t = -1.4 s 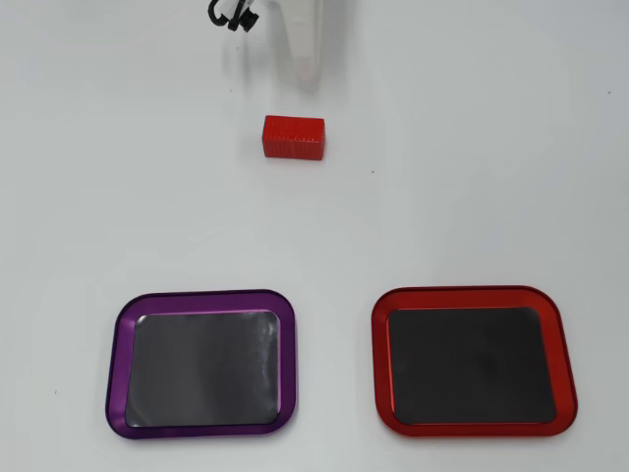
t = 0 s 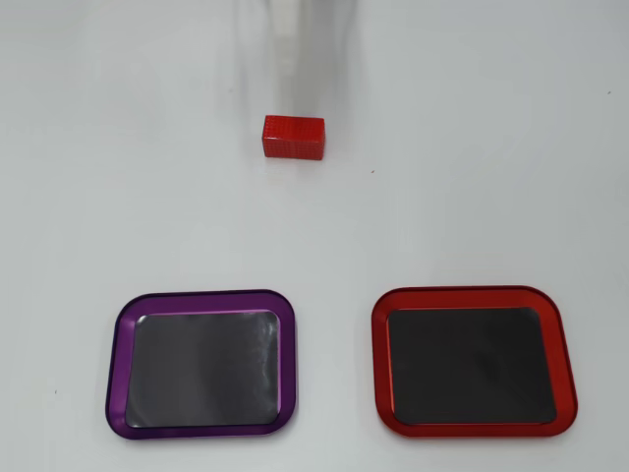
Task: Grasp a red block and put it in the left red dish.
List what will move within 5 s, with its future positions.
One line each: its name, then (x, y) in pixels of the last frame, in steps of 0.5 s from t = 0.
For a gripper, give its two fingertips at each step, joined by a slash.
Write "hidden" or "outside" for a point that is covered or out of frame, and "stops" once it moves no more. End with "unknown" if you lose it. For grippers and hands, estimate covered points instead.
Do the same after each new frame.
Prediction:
red block: (294, 138) (294, 138) (294, 138) (298, 135) (319, 119) (323, 116) (323, 116) (323, 114) (321, 115) (378, 89) (428, 179)
gripper: (297, 39)/(295, 55) (295, 71)/(292, 119) (274, 99)/(269, 148) (274, 98)/(272, 115) (302, 99)/(302, 111) (309, 84)/(315, 131) (324, 66)/(336, 114) (324, 73)/(331, 91) (326, 83)/(330, 91) (378, 108)/(382, 110) (431, 166)/(437, 166)

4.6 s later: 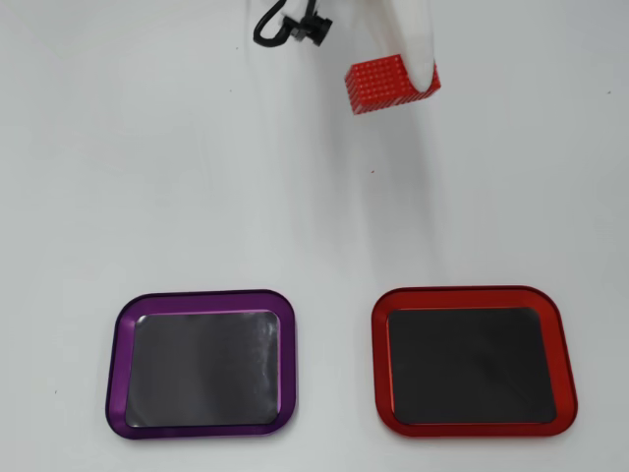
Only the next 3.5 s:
red block: (392, 83) (437, 204) (452, 312) (450, 330) (451, 336) stops
gripper: (399, 104)/(403, 104) (439, 197)/(445, 198) (457, 303)/(463, 307) (448, 306)/(455, 313) (447, 293)/(464, 310) (447, 123)/(474, 133) outside (321, 64)/(326, 72)

